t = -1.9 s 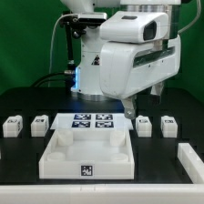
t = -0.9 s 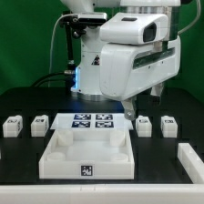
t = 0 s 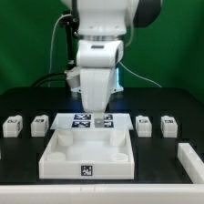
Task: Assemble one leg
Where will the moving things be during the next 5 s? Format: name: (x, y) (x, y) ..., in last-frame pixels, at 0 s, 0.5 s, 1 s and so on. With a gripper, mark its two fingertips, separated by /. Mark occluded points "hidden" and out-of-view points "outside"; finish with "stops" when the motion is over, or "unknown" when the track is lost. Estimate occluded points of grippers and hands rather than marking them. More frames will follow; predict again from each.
white square tabletop: (88, 153) (90, 154) (91, 155) (95, 156) (109, 159) (124, 162) (137, 165) (144, 167) stops
gripper: (102, 121)/(106, 110) (87, 143)/(86, 130) (87, 142)/(86, 134) (86, 138)/(86, 137) (88, 138)/(88, 137) (124, 145)/(123, 144) (133, 149)/(132, 148) (133, 154)/(131, 144) (133, 157)/(130, 142) (137, 138)/(137, 126) (157, 117)/(170, 108)

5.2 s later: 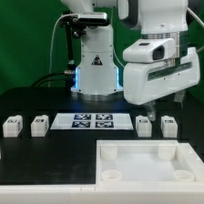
white table leg with tags: (169, 127) (169, 127) (169, 127) (169, 127) (169, 127) (169, 127) (169, 127) (169, 125) (172, 118) (174, 108) (177, 98)
gripper: (156, 117)/(175, 109) (158, 115)/(188, 112) (156, 114)/(185, 112) (162, 112)/(192, 111) (162, 117)/(191, 115) (156, 124)/(184, 124) (157, 125)/(184, 124) (164, 125)/(177, 125) (168, 120)/(181, 119) (161, 100)/(175, 97) (168, 88)/(184, 86)

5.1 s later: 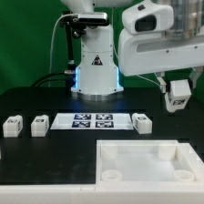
white table leg with tags: (178, 96) (184, 90) (191, 83) (188, 119) (183, 137) (182, 145) (184, 147) (185, 149) (184, 152) (184, 154) (184, 154)
gripper: (170, 89)/(185, 87) (173, 68)/(191, 66) (179, 69)/(198, 66) (176, 106)/(196, 103) (170, 127)/(189, 124) (170, 133)/(189, 130) (173, 133)/(191, 130) (173, 136)/(191, 133) (172, 138)/(191, 135) (162, 140)/(201, 133) (162, 140)/(201, 133)

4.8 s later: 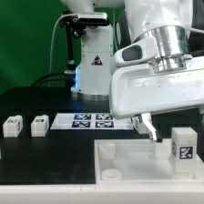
gripper: (162, 140)/(201, 133) (163, 140)/(202, 133) (164, 137)/outside (163, 147)/(202, 137) (171, 145)/(196, 141) (170, 144)/(188, 146) (175, 141)/(184, 148) (170, 138)/(190, 152) (162, 143)/(202, 147) (162, 147)/outside (172, 145)/(192, 145)

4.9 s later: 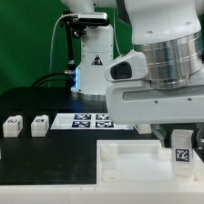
gripper: (172, 145)/(192, 145) (172, 143)/(186, 148) (175, 142)/(183, 151) (169, 139)/(202, 149) (166, 146)/outside (176, 145)/(196, 145) (180, 142)/(195, 148) (184, 139)/(196, 150) (175, 138)/outside (168, 149)/outside (170, 156)/(197, 151)

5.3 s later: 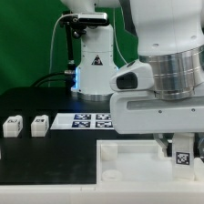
white square tabletop: (144, 167) (144, 166) (144, 165) (144, 167) (144, 167) (144, 167) (144, 167) (144, 163) (142, 157) (138, 158) (135, 164)
white table leg with tags: (183, 157) (184, 157) (186, 158) (185, 158) (185, 158) (184, 158) (184, 158) (186, 158) (185, 157) (178, 156) (171, 156)
gripper: (174, 154)/(194, 154) (179, 151)/(193, 157) (186, 151)/(190, 160) (180, 149)/(196, 162) (168, 152)/outside (167, 152)/outside (177, 151)/(194, 155) (187, 150)/(193, 159) (190, 150)/(188, 160) (191, 145)/(185, 164) (194, 119)/(189, 137)

